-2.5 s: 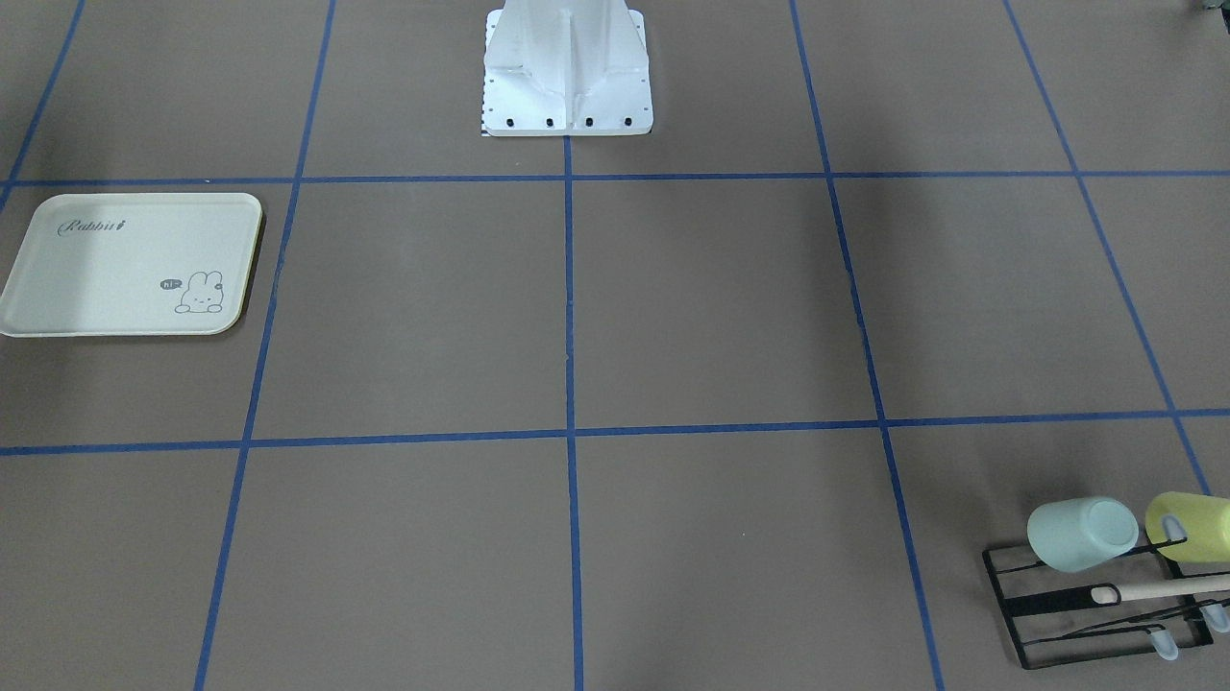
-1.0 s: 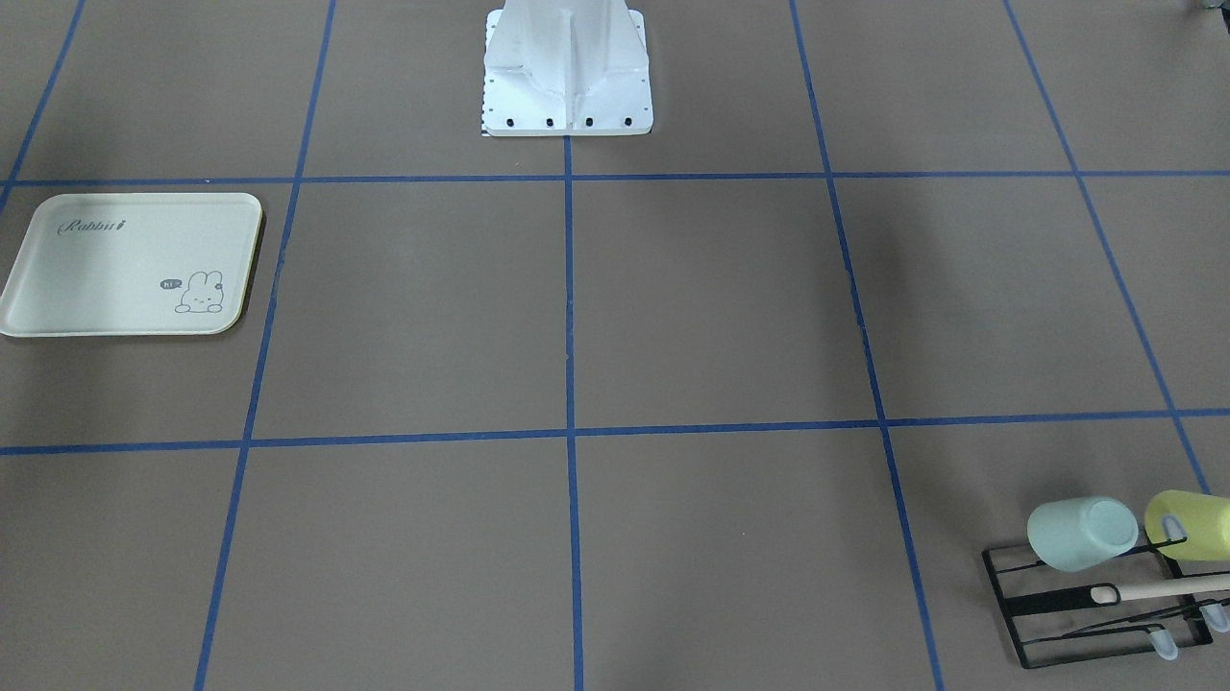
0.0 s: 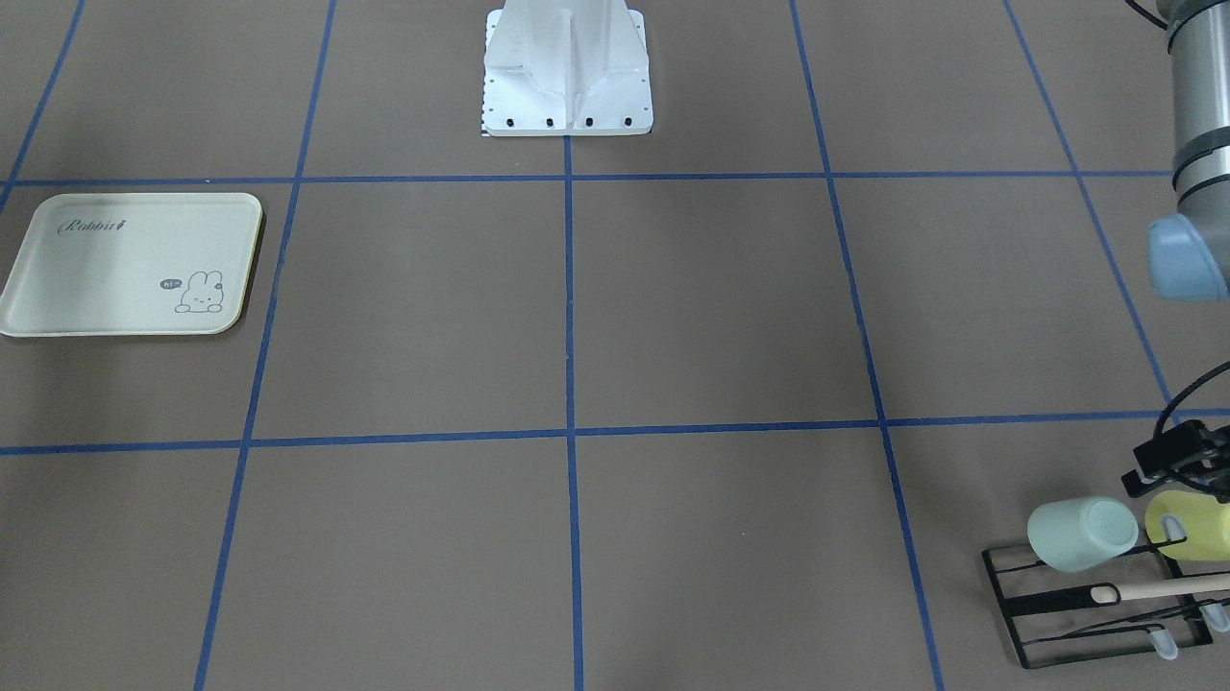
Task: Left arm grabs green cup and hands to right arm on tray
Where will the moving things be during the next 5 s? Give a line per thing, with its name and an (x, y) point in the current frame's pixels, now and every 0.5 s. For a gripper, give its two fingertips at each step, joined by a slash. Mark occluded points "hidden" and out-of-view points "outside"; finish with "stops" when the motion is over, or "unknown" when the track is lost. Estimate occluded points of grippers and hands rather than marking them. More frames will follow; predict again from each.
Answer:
pale green cup: (1082, 532) (1082, 532) (1082, 532) (1082, 532) (1082, 532) (1082, 532) (1082, 532) (1082, 532) (1088, 536) (1110, 534) (1134, 529)
robot's left gripper: (1215, 493)/(1133, 485) (1160, 525)/(1072, 523) (1155, 527)/(1066, 527) (1136, 523)/(1049, 522) (1136, 522)/(1049, 521) (1145, 525)/(1058, 524) (1146, 535)/(1058, 533) (1142, 537)/(1061, 535) (1133, 540)/(1071, 538) (1150, 543)/(1087, 542) (1186, 536)/(1123, 535)

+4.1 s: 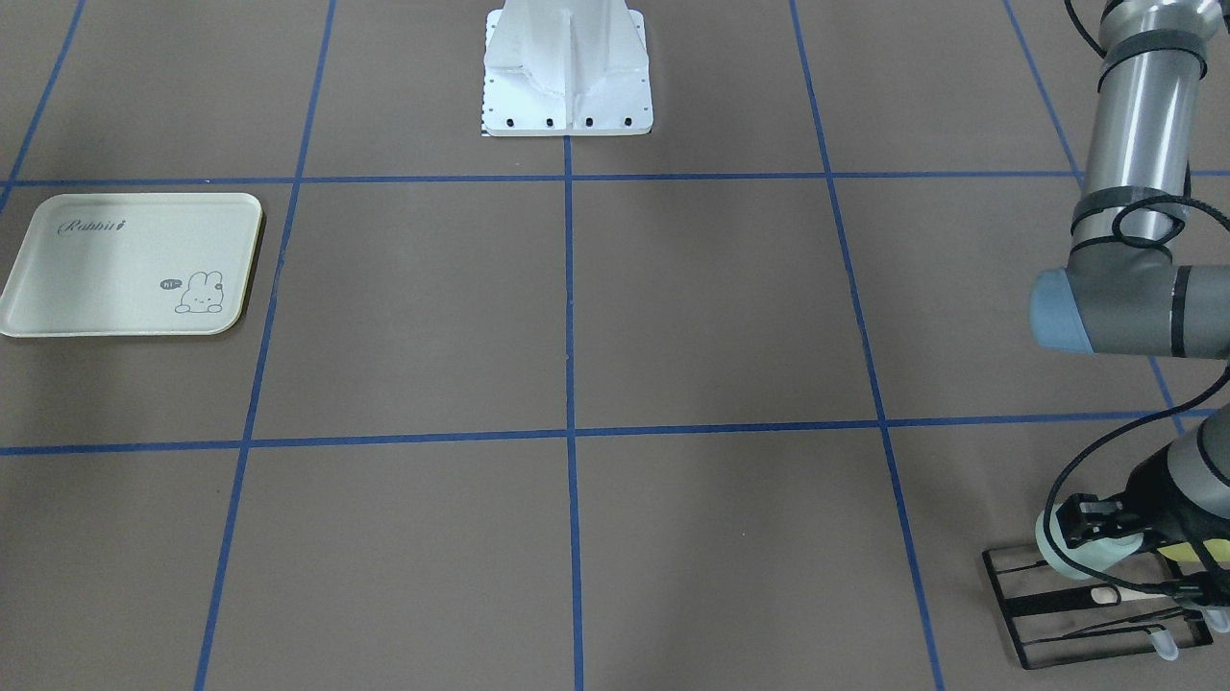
pale green cup: (1090, 537) (1114, 533) (1138, 528) (1152, 519) (1113, 494) (1020, 454) (927, 414) (817, 353) (742, 286) (706, 231) (682, 198)
robot's left gripper: (1134, 540)/(1072, 539) (1156, 543)/(1093, 542) (1194, 534)/(1131, 533) (1225, 520)/(1164, 516) (1191, 509)/(1136, 507) (1115, 498)/(1073, 506) (991, 424)/(957, 434) (849, 343)/(812, 346) (784, 285)/(748, 282) (746, 228)/(709, 223) (725, 209)/(688, 203)
robot's right gripper: outside outside outside outside outside outside (77, 357)/(24, 369) (241, 324)/(208, 348) (350, 275)/(319, 314) (431, 216)/(405, 269) (478, 180)/(454, 236)

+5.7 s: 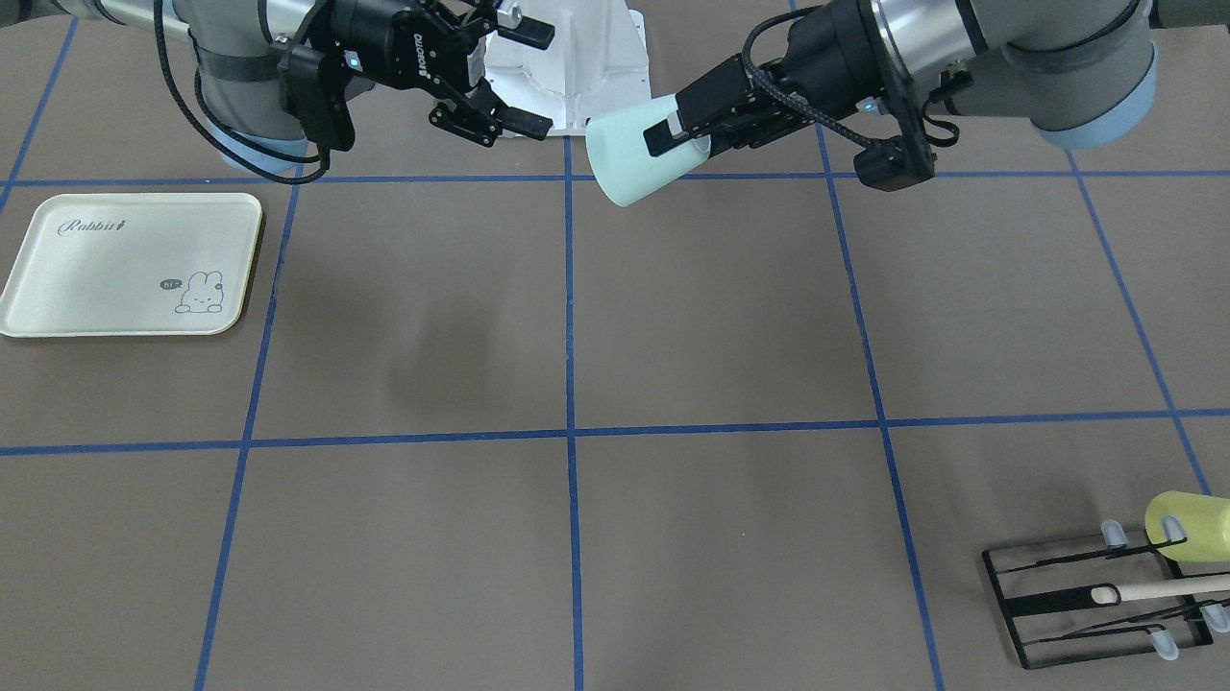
pale green cup: (646, 150) (638, 116) (629, 81) (622, 51) (619, 41) (616, 31) (615, 19) (612, 13) (608, 7) stops
robot's left gripper: (687, 156)/(651, 146) (679, 123)/(646, 111) (671, 98)/(639, 84) (659, 58)/(627, 39) (653, 43)/(622, 23) (652, 42)/(621, 22) (652, 33)/(621, 11) (647, 18)/outside stops
robot's right gripper: (550, 45)/(546, 129) (535, 13)/(547, 101) outside/(550, 79) outside/(554, 62) outside/(560, 57) outside/(562, 47) outside/(563, 44) outside/(565, 32) outside/(567, 15) outside outside

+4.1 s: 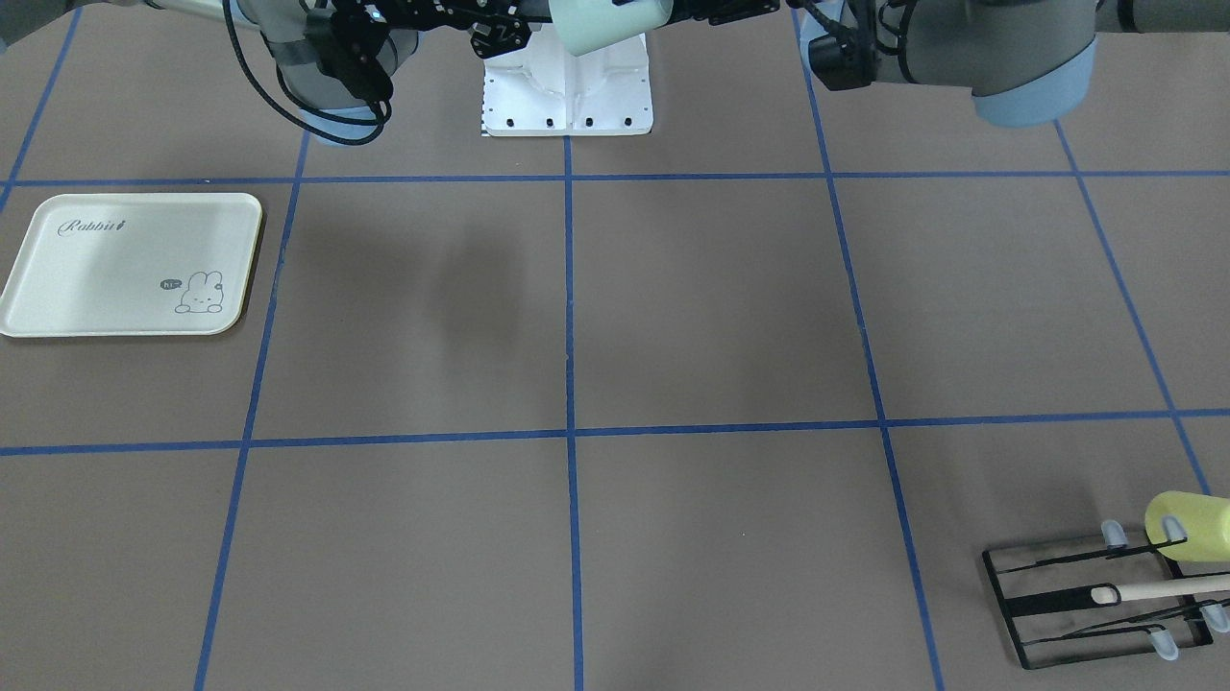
pale green cup: (607, 6) (606, 4) (604, 3) (603, 3) (600, 9) (592, 17) (571, 59) (514, 191) (449, 313) (291, 329) (133, 346)
robot's left gripper: (647, 19)/outside (645, 18)/outside (644, 18)/outside (644, 19)/outside (655, 21)/outside (658, 21)/outside (660, 24)/outside (665, 44)/(619, 3) (765, 122)/(728, 73) (970, 220)/(934, 171) (1176, 281)/(1119, 242)
robot's right gripper: outside/(567, 11) outside outside outside outside outside (544, 13)/(545, 16) (504, 163)/(504, 166) (451, 298)/(449, 299) (334, 370)/(331, 371) (113, 371)/(110, 372)

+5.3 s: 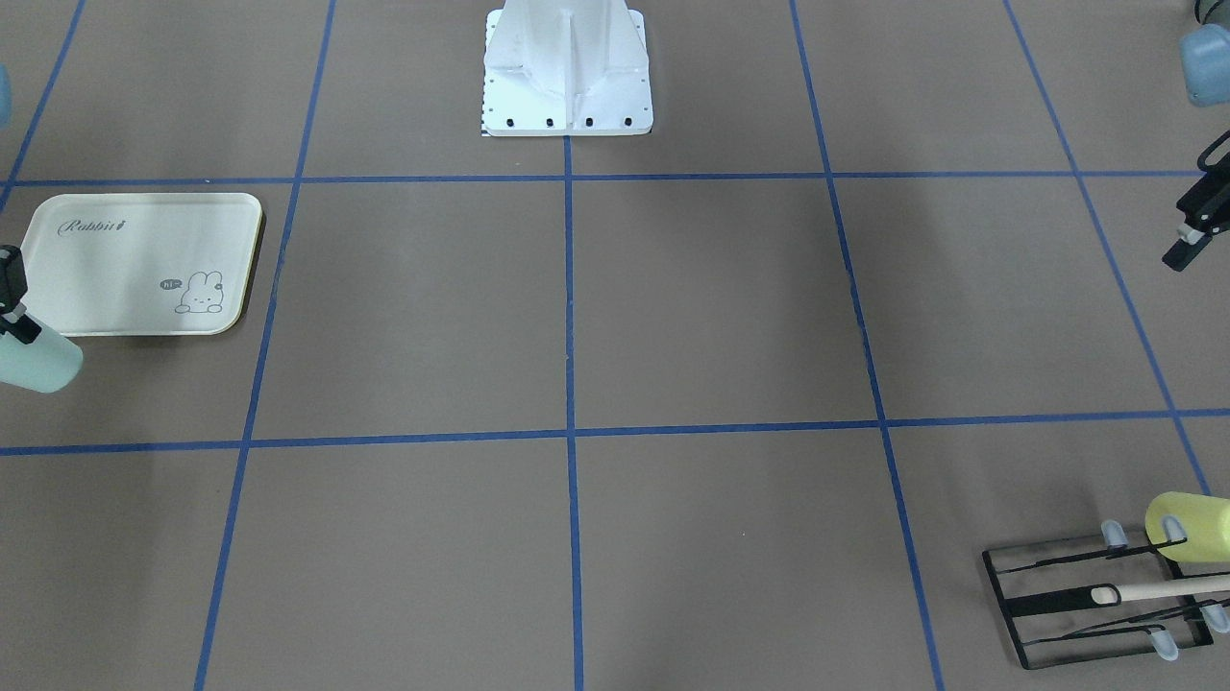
pale green cup: (33, 357) (50, 323) (68, 289) (82, 265) (87, 265) stops
robot's left gripper: outside/(1172, 268) outside/(1181, 252) outside/(1179, 241) outside/(1179, 242) outside/(1178, 242) outside/(1178, 244) outside/(1179, 247) outside/(1179, 247) outside/(1182, 245) outside/(1228, 227) outside
robot's right gripper: (36, 337)/(32, 338) (52, 272)/(49, 273) (109, 257)/(106, 258) (107, 257)/(104, 257) (108, 254)/(104, 255) (115, 256)/(110, 256) (136, 254)/(78, 261) (95, 261)/(9, 274) outside outside outside

